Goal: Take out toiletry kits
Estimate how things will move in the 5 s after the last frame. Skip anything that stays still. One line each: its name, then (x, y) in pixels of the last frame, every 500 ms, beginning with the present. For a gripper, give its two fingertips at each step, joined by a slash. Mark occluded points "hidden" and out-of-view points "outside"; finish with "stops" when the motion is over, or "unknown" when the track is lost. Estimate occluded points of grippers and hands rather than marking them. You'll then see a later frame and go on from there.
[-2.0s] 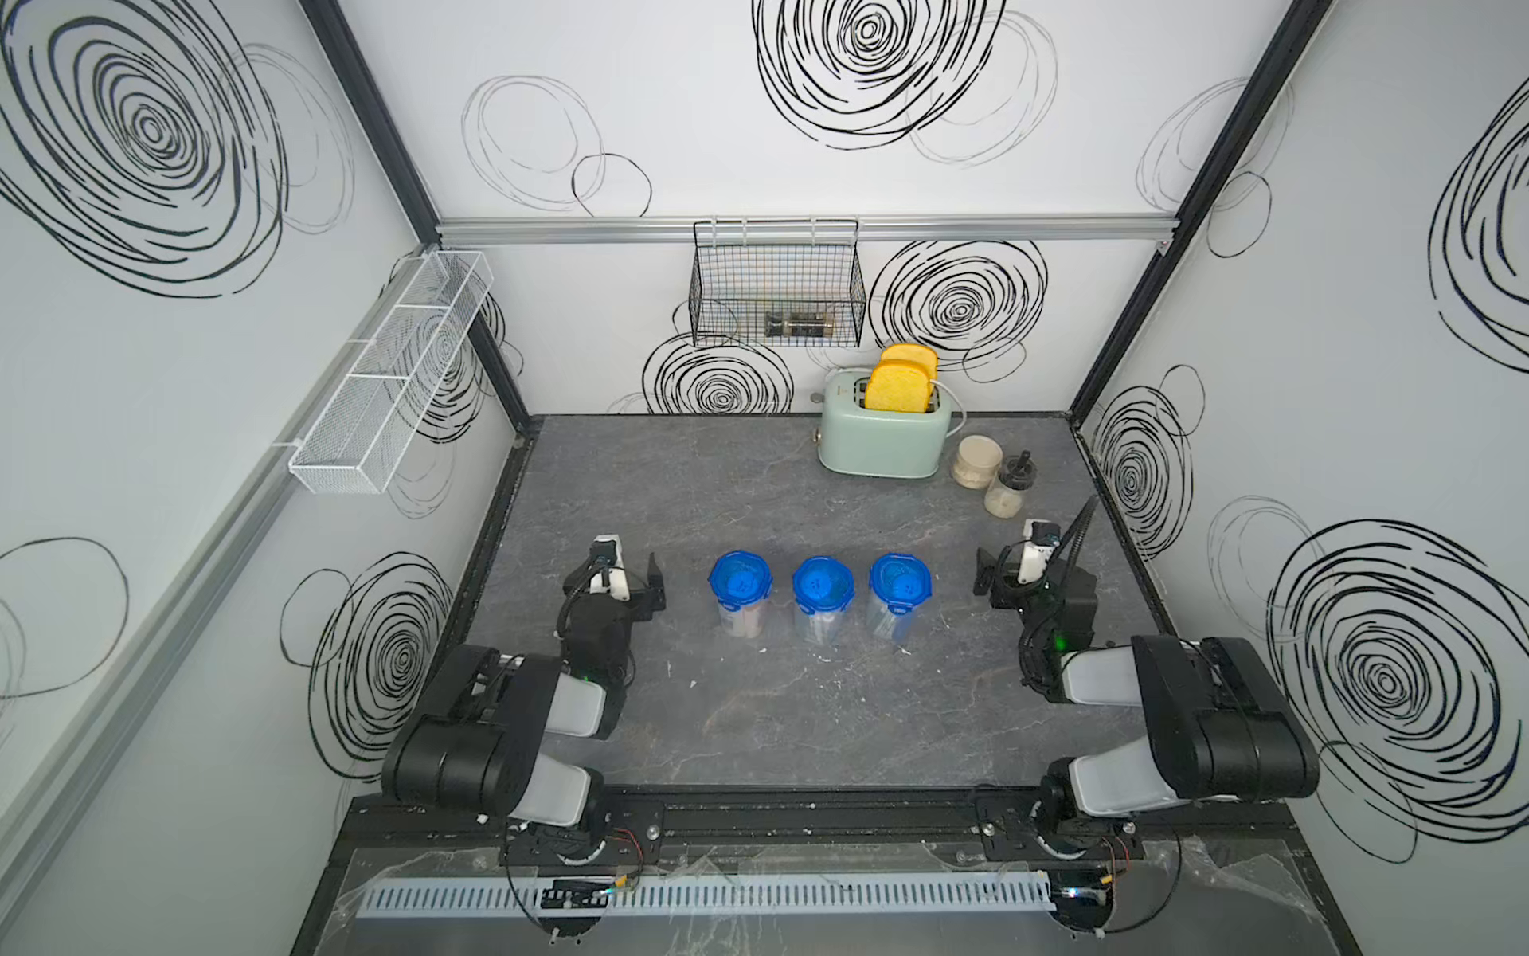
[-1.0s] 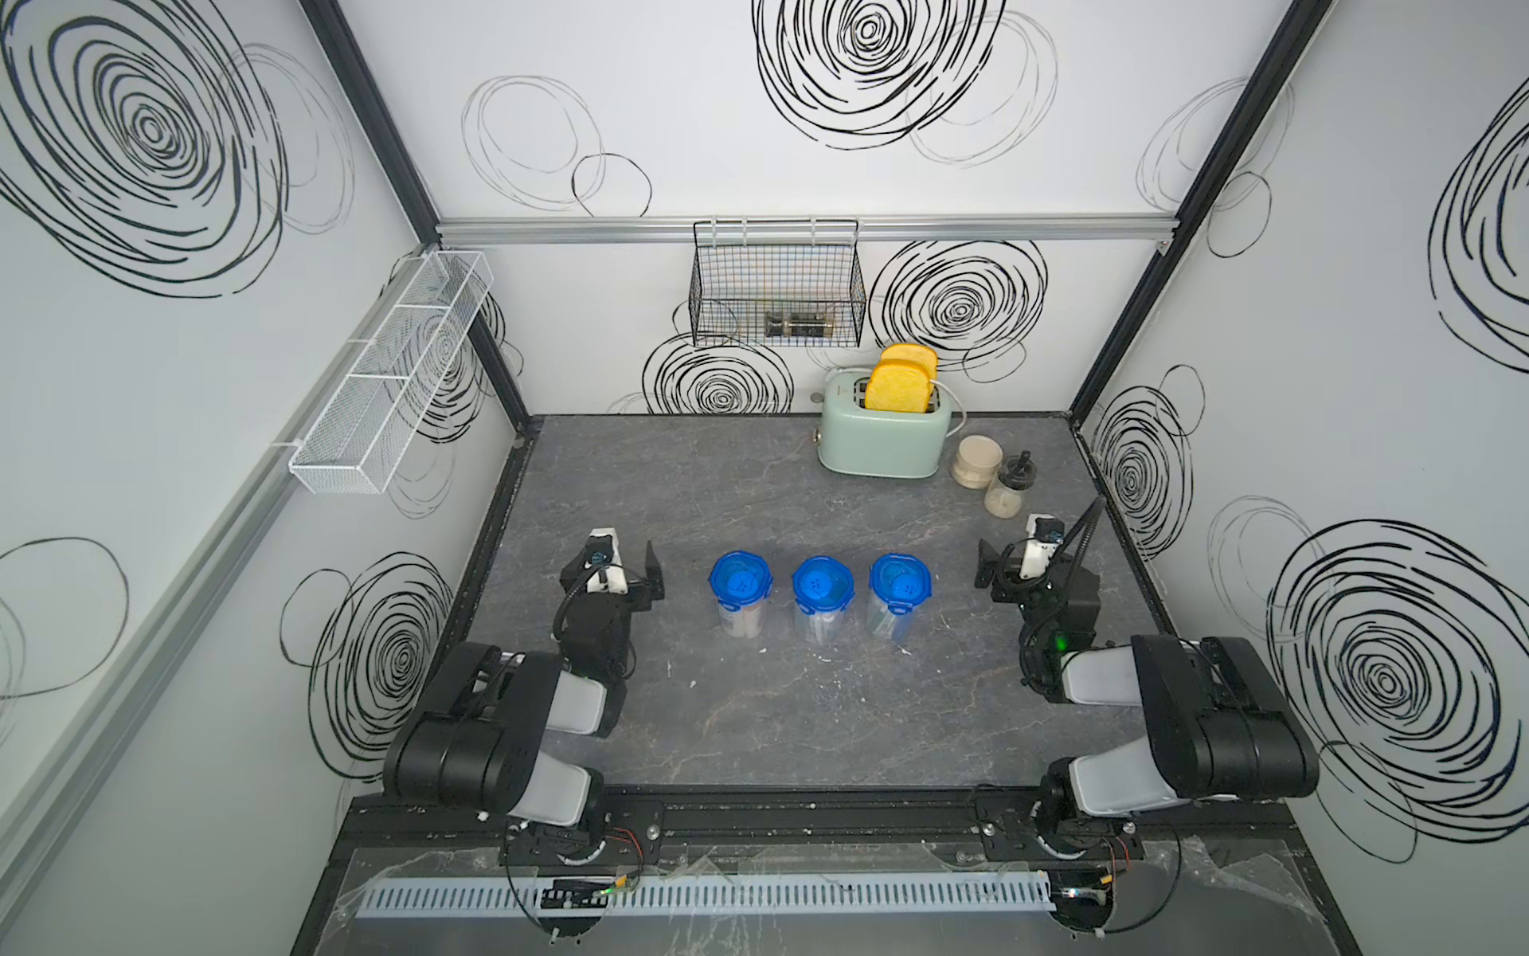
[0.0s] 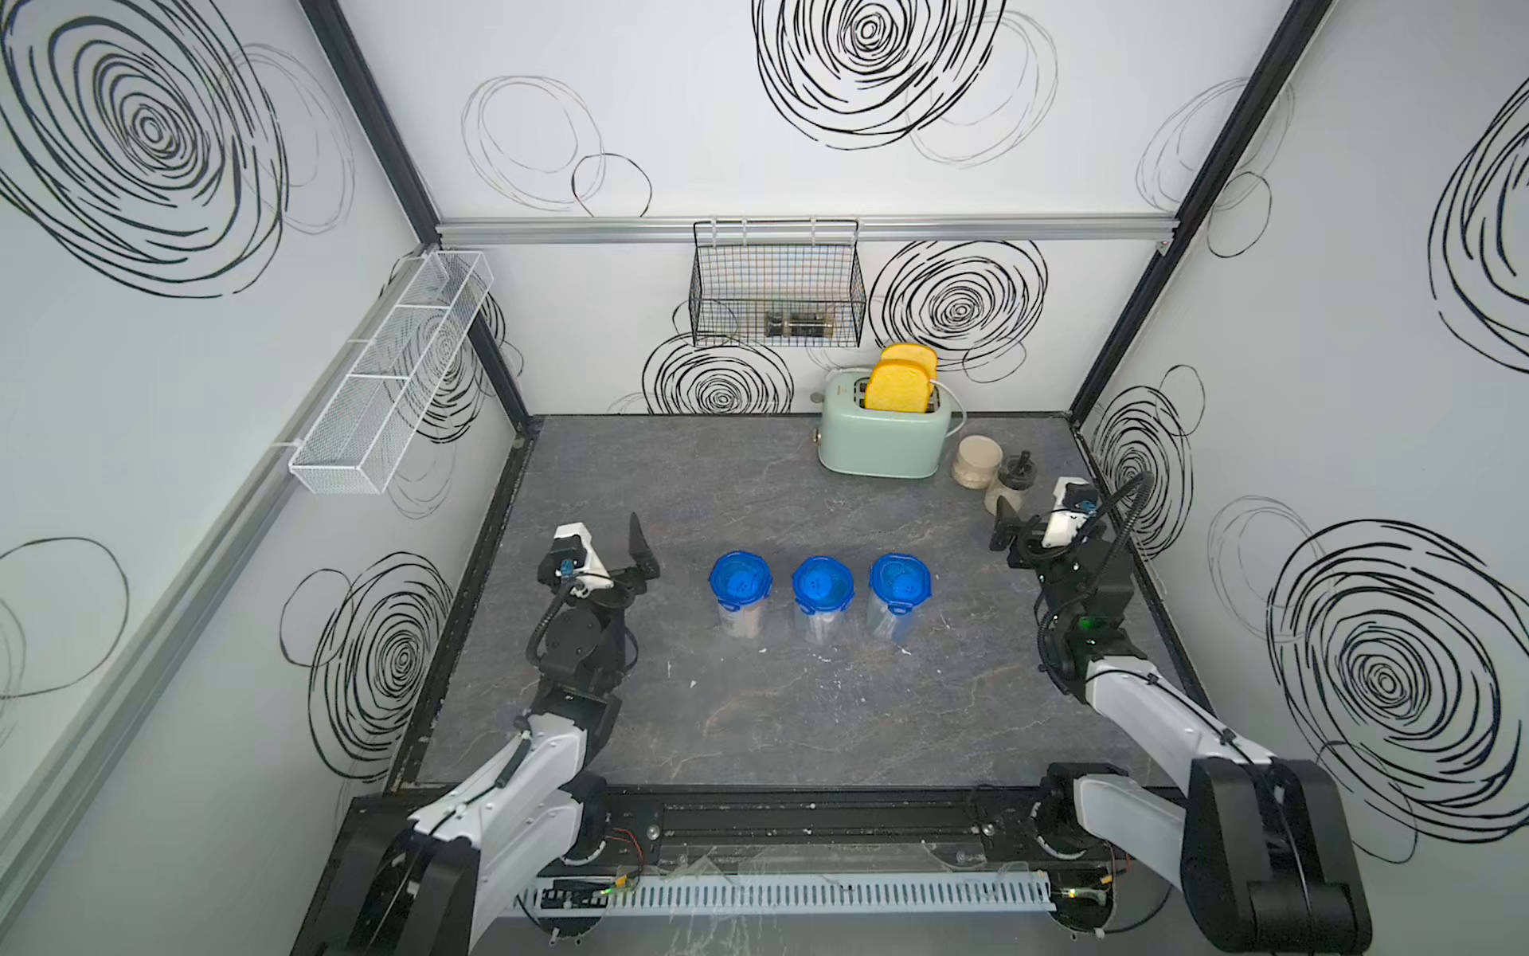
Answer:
clear container with blue lid: (741, 593) (741, 593) (741, 593) (741, 593) (741, 593) (741, 593) (741, 593) (745, 608) (751, 627) (763, 645) (763, 648)
robot's left gripper: (569, 528)/(635, 516) (557, 495)/(617, 482) (587, 559)/(645, 549) (567, 570)/(627, 553) stops
robot's right gripper: (1000, 499)/(1063, 503) (1044, 476)/(1091, 498) (900, 468)/(948, 461) (753, 549)/(802, 517) (712, 574)/(758, 537) (705, 587)/(753, 551) (710, 590)/(760, 555) (712, 597)/(756, 564) (708, 646)/(750, 604) (731, 646)/(773, 604) (729, 648)/(774, 603)

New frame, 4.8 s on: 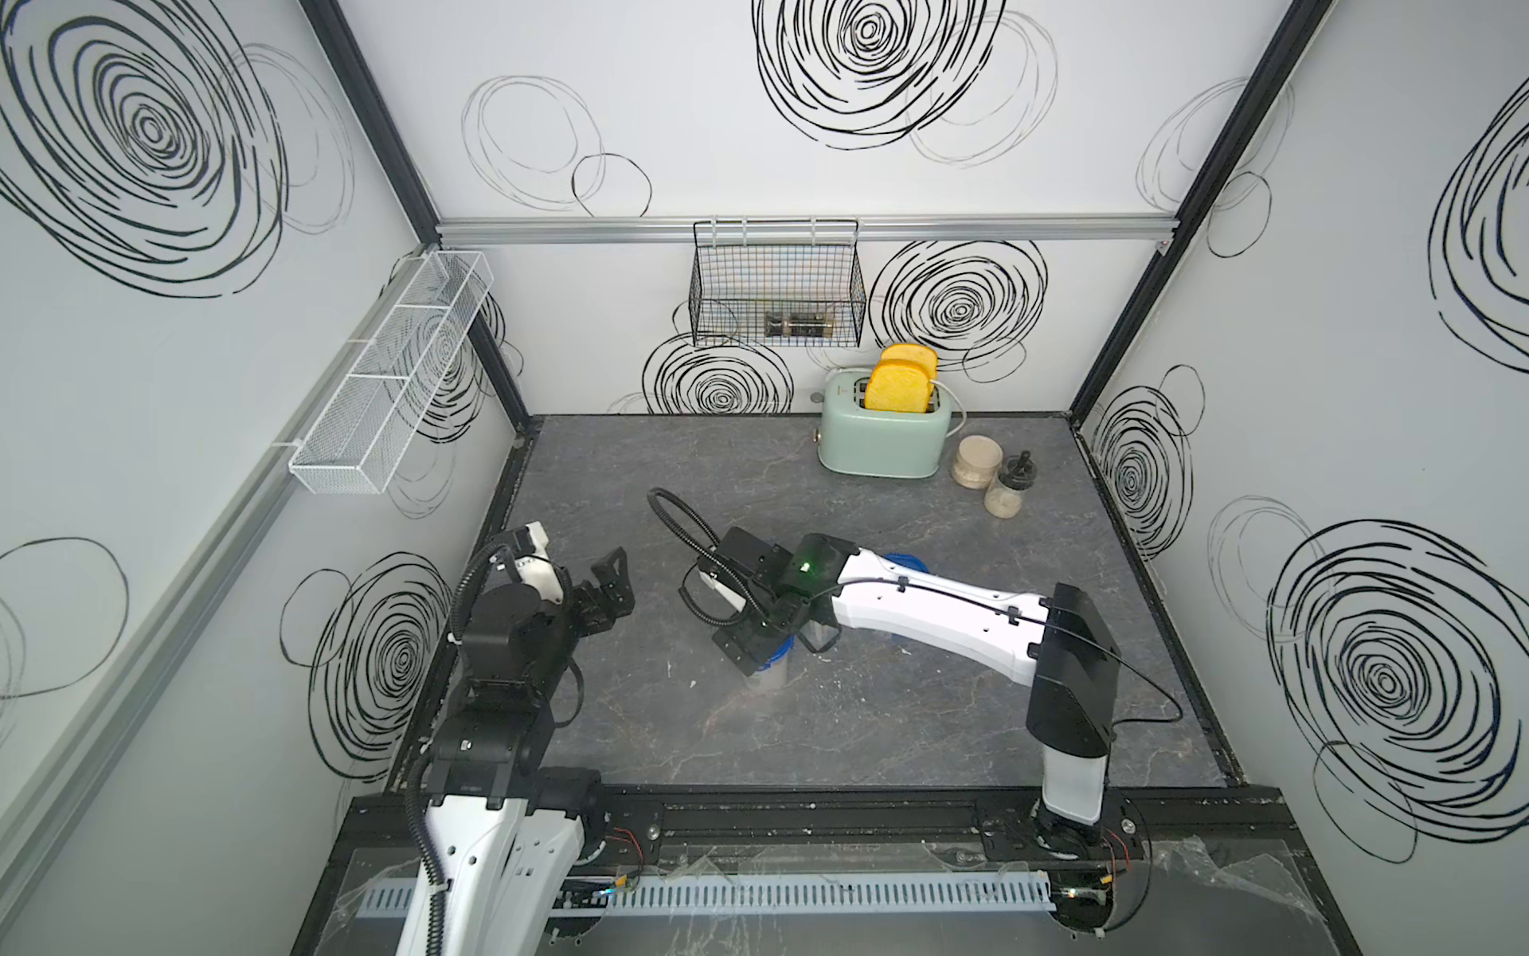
robot's left gripper: (561, 570)/(621, 551) (567, 570)/(627, 552) (678, 577)/(722, 588) (770, 611)/(784, 619) (776, 609)/(777, 608) (773, 621)/(773, 620) stops
robot's right gripper: (733, 649)/(774, 607) (722, 631)/(770, 585) (814, 597)/(859, 559) (843, 652)/(873, 620) (842, 676)/(864, 647) (819, 705)/(838, 676) (788, 716)/(809, 694) (772, 704)/(794, 686) (764, 697)/(784, 680) (743, 689)/(764, 672) (736, 685)/(757, 669)

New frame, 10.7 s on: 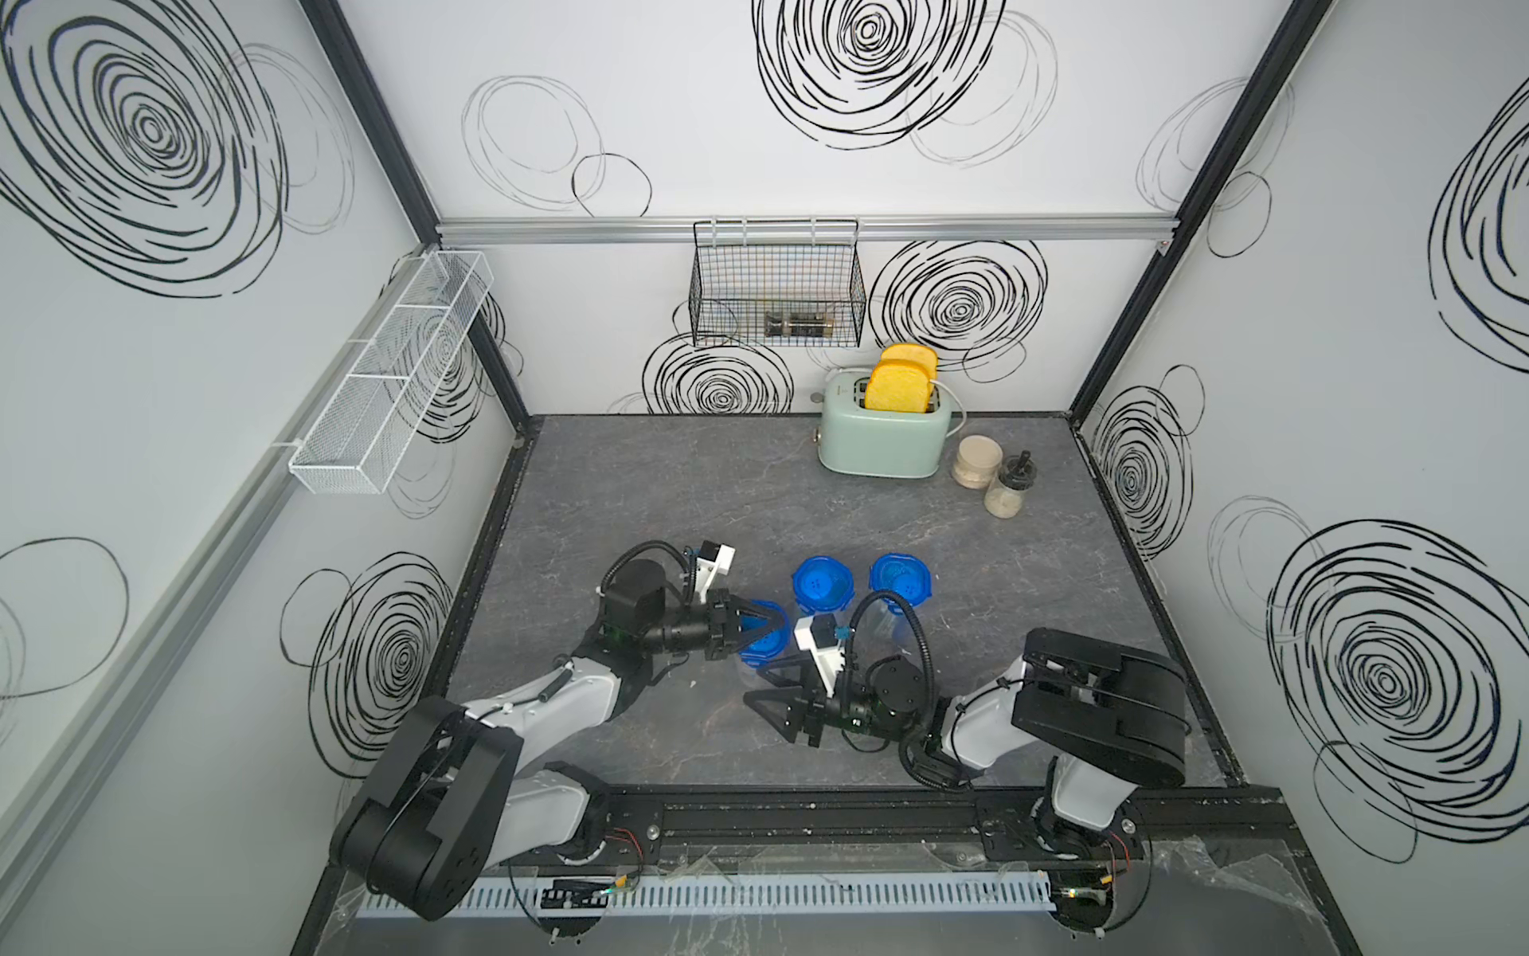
robot's left gripper: (781, 625)/(782, 624) (782, 625)/(782, 625) (775, 623)/(776, 623) (760, 596)/(765, 593) (704, 477)/(711, 473) (690, 459)/(694, 455) (690, 462)/(692, 459) (676, 455)/(676, 453) (680, 506)/(690, 498) (722, 591)/(741, 580) (727, 611)/(749, 601)
robot's right gripper: (744, 698)/(756, 670) (739, 716)/(744, 681) (760, 706)/(762, 661) (791, 670)/(800, 625) (842, 618)/(861, 586) (862, 602)/(884, 580) (868, 609)/(891, 588) (868, 609)/(891, 589) (860, 610)/(880, 590) (794, 653)/(810, 632) (779, 649)/(800, 632)

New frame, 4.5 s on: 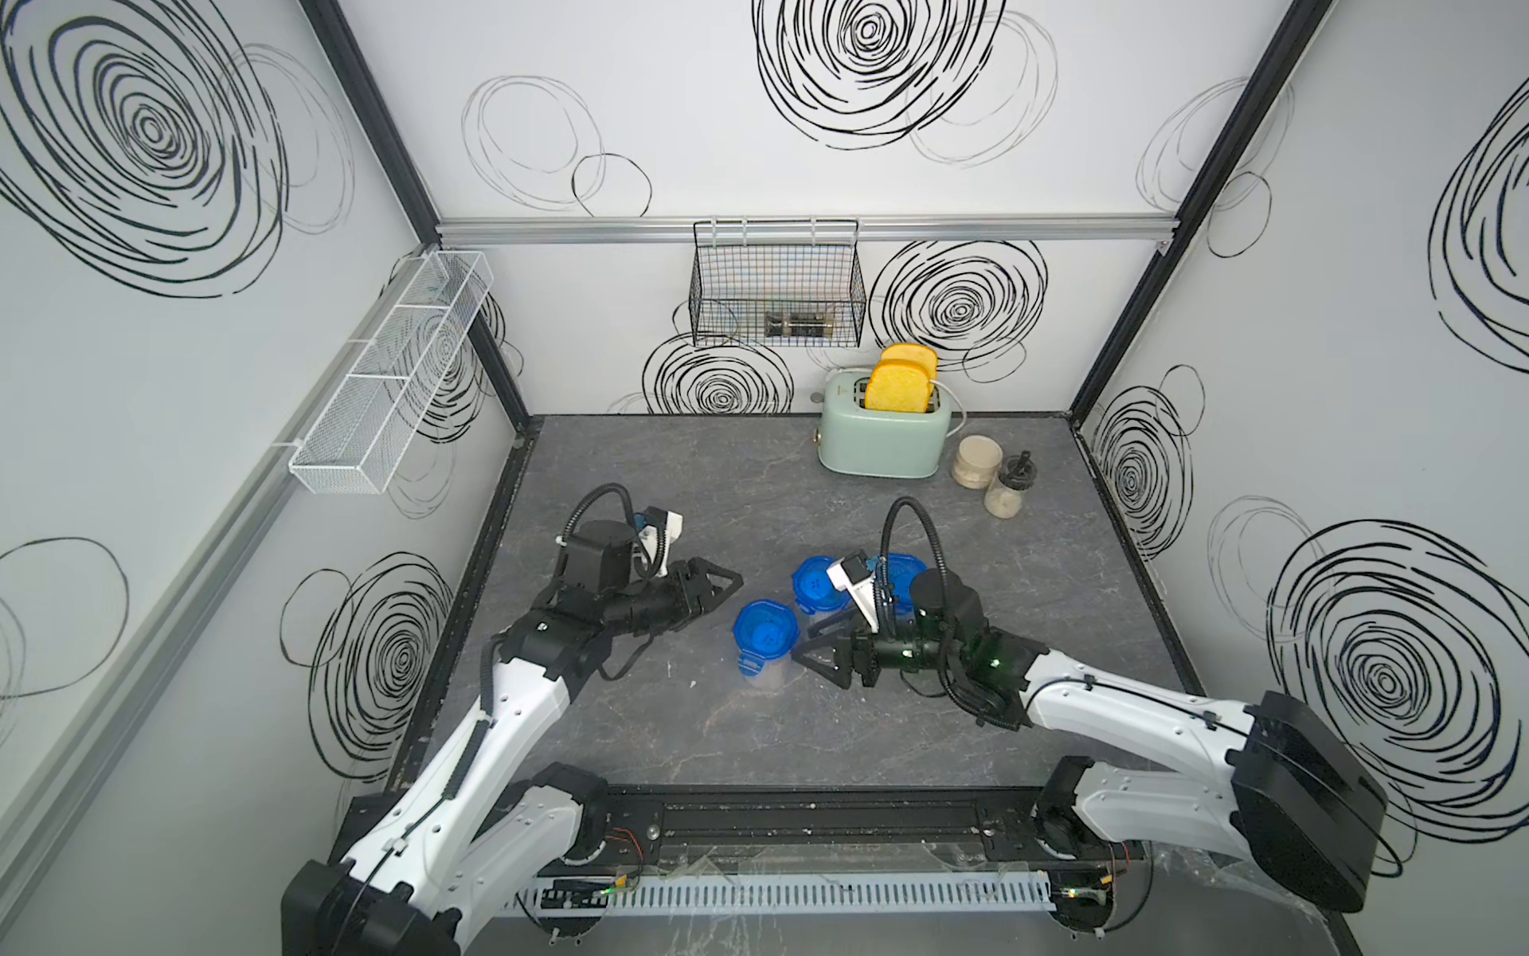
robot's left gripper: (722, 591)/(741, 580) (727, 611)/(749, 601) (734, 629)/(758, 620) (739, 622)/(763, 613) (733, 598)/(761, 591) (790, 628)/(797, 627) (789, 643)/(792, 641) stops
robot's right gripper: (794, 653)/(809, 632) (779, 649)/(800, 632) (774, 664)/(792, 645) (766, 689)/(781, 668) (772, 702)/(788, 680) (811, 687)/(824, 665) (806, 702)/(816, 680) (786, 697)/(796, 675) (772, 698)/(784, 678) (758, 699)/(768, 680) (753, 699)/(763, 680)

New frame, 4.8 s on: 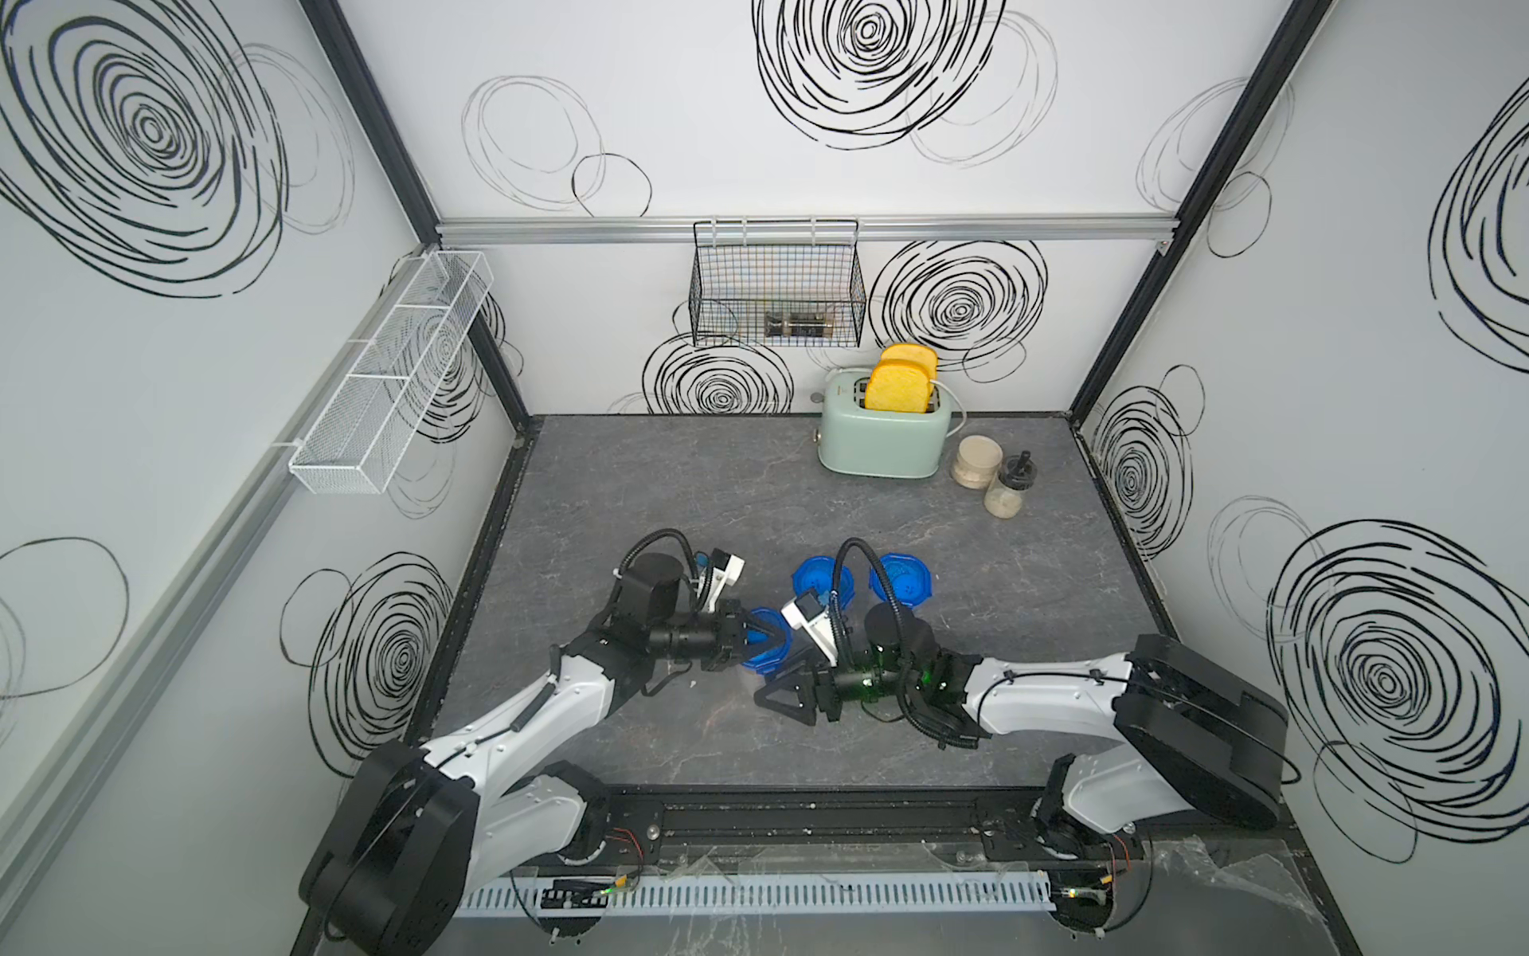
robot's left gripper: (783, 638)/(784, 638) (784, 639)/(784, 638) (783, 638)/(783, 638) (783, 636)/(783, 636) (784, 635)/(784, 635) (780, 628)/(783, 626) (728, 607)/(754, 599) (735, 651)/(761, 646) (728, 651)/(756, 646) (717, 629)/(747, 623) (705, 622)/(736, 616)
robot's right gripper: (755, 699)/(765, 680) (754, 693)/(764, 677) (753, 698)/(761, 680) (755, 706)/(759, 682) (756, 718)/(750, 685) (761, 724)/(754, 681) (793, 663)/(800, 628) (784, 650)/(798, 623) (772, 663)/(789, 637) (769, 703)/(783, 674) (777, 708)/(789, 674)

